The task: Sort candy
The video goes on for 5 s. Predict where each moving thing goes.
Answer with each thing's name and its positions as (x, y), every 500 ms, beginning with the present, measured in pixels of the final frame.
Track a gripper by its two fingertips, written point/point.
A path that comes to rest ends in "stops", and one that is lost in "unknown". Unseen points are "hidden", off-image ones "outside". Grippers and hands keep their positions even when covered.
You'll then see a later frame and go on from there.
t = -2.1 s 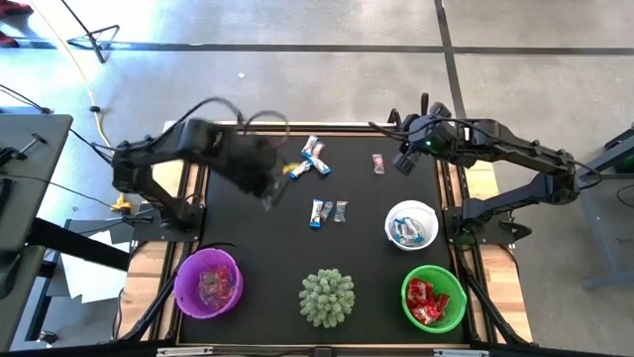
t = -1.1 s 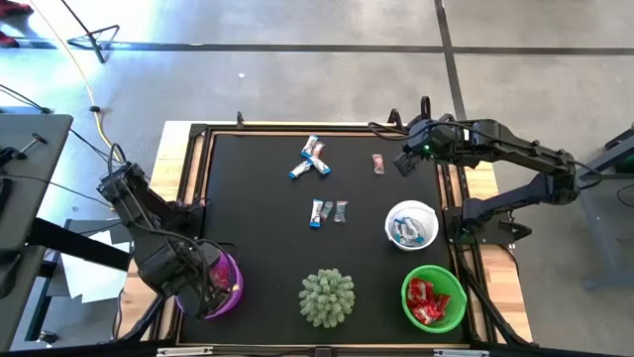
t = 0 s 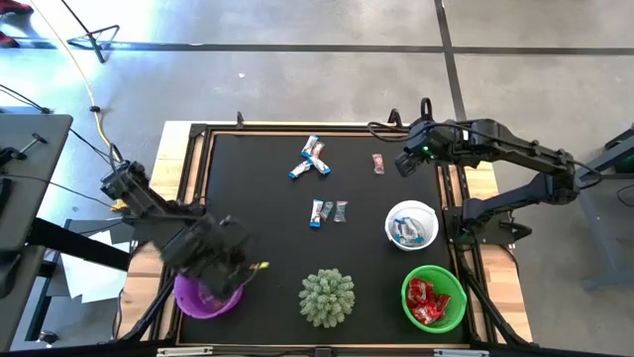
robot's left gripper: (236, 245)/(241, 252) (283, 194)/(288, 201) (283, 171)/(288, 178) (250, 135)/(257, 139) (213, 122)/(220, 128) (206, 123)/(212, 129) stops
robot's right gripper: (404, 149)/(413, 143) (373, 163)/(380, 155) (340, 187)/(342, 177) (340, 186)/(348, 182) (332, 203)/(341, 202) (336, 211)/(345, 209) (334, 211)/(343, 209) (338, 215)/(348, 214) stops

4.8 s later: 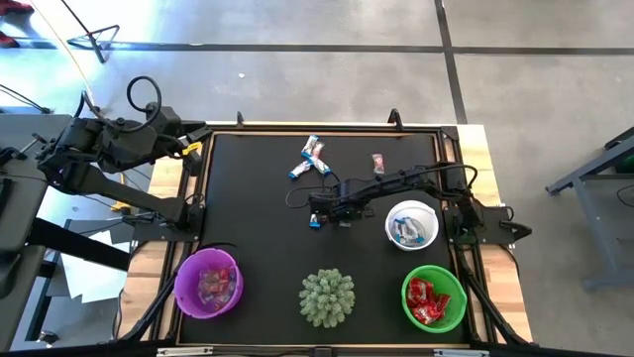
gray-blue wrapped candy: (344, 217) (343, 216) hidden (281, 164) (265, 169) (263, 169) (266, 167) (268, 166) (264, 165) (245, 191) (210, 249)
robot's left gripper: (207, 124)/(212, 131) (207, 124)/(212, 131) (208, 126)/(213, 133) (220, 165)/(220, 174) (243, 167)/(242, 177) (262, 170)/(261, 180) (266, 156)/(267, 165) (268, 161)/(268, 162) (265, 159)/(265, 159) (250, 184)/(250, 184) (212, 245)/(212, 245)
robot's right gripper: (337, 218)/(347, 217) (340, 217)/(343, 216) (322, 209)/(323, 209) (287, 178)/(288, 177) (265, 172)/(266, 171) (265, 175)/(266, 174) (267, 172)/(268, 171) (270, 170)/(271, 168) (269, 176)/(277, 166) (292, 181)/(300, 171) (319, 198)/(327, 189)

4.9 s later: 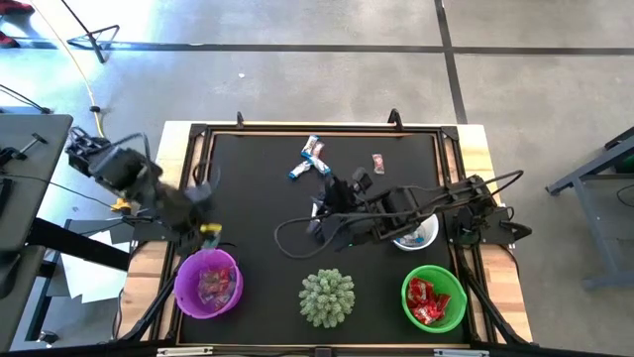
gray-blue wrapped candy: (209, 245) (214, 266) (214, 271) (214, 277) stops
teal wrapped candy: hidden (326, 210) hidden hidden hidden (326, 211) (325, 212) (324, 212) hidden (267, 134) (264, 137)
robot's left gripper: (214, 237)/(214, 237) (203, 263)/(204, 266) (237, 241)/(239, 247) (239, 220)/(241, 225) (217, 186)/(219, 191) (205, 173)/(207, 178) (201, 171)/(203, 177) (197, 167)/(199, 172) (198, 166)/(200, 171) (214, 158)/(215, 164) (236, 153)/(236, 161)
robot's right gripper: (315, 197)/(323, 188) (325, 200)/(332, 192) (334, 200)/(341, 193) (330, 201)/(339, 202) (323, 209)/(330, 211) (321, 209)/(328, 212) (324, 212)/(329, 214) (326, 214)/(327, 214) (301, 196)/(301, 196) (270, 135)/(270, 135) (265, 129)/(265, 129)

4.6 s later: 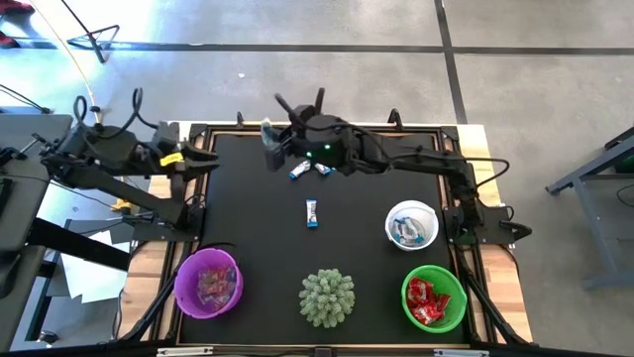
teal wrapped candy: (267, 134) (263, 138) (258, 142) (257, 144) (258, 144) (258, 144) (259, 144) (260, 144) (260, 143) (265, 140) (264, 140)
robot's left gripper: (220, 159)/(221, 165) (238, 153)/(239, 160) (252, 156)/(253, 165) (251, 144)/(254, 151) (257, 155)/(258, 163) (257, 146)/(259, 154) (263, 145)/(265, 152) (263, 145)/(265, 149) (263, 146)/(263, 146) (261, 147)/(261, 147) (255, 145)/(255, 145)
robot's right gripper: (268, 129)/(268, 128) (263, 130)/(263, 130) (259, 136)/(260, 135) (259, 141)/(259, 140) (259, 142)/(259, 141) (260, 143)/(260, 142) (260, 143)/(260, 143) (261, 145)/(261, 145) (260, 146)/(262, 145) (261, 145)/(270, 136) (262, 144)/(272, 135)

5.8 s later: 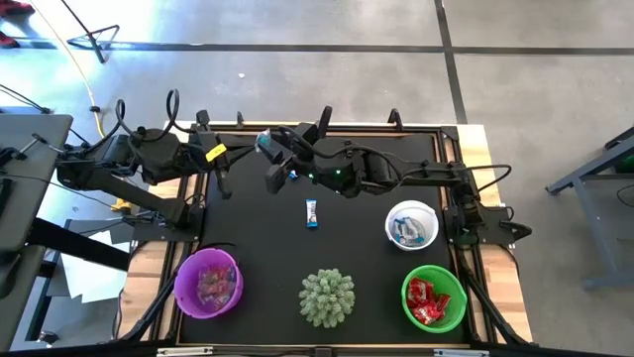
teal wrapped candy: (263, 140) (263, 142) (263, 144) (262, 146) (261, 147) (260, 147) (256, 153) (237, 176) (218, 200) (205, 228) (203, 265)
robot's left gripper: (255, 146)/(255, 146) (256, 148)/(256, 148) (257, 149)/(257, 150) (258, 150)/(260, 161) (254, 144)/(258, 157) (262, 143)/(265, 156) (263, 149)/(263, 151) (263, 150)/(263, 150) (239, 166)/(239, 168) (194, 234)/(195, 235) (191, 263)/(191, 269)
robot's right gripper: (262, 144)/(272, 134) (262, 143)/(270, 137) (266, 140)/(266, 140) (263, 144)/(263, 144) (263, 147)/(263, 147) (261, 146)/(261, 146) (261, 149)/(261, 149) (257, 157)/(265, 148) (274, 167)/(285, 155) (283, 200)/(291, 189) (288, 206)/(296, 194)

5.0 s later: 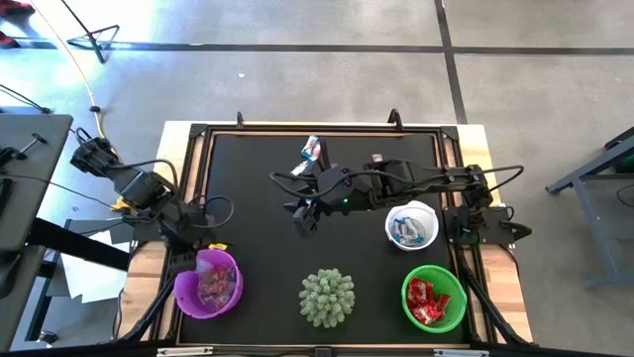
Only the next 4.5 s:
teal wrapped candy: (203, 265) (208, 280) stops
robot's left gripper: (191, 263)/(191, 269) (213, 257)/(213, 264) (256, 214)/(256, 221) (234, 154)/(236, 162) (209, 129)/(213, 137) (196, 108)/(202, 115) (187, 97)/(193, 104) stops
robot's right gripper: (288, 206)/(296, 194) (289, 207)/(298, 195) (336, 192)/(348, 182) (355, 168)/(365, 163) (366, 172)/(376, 169) (370, 170)/(378, 167) (375, 168)/(383, 166) (375, 166)/(384, 165) (377, 167)/(381, 167) (375, 163)/(375, 163)

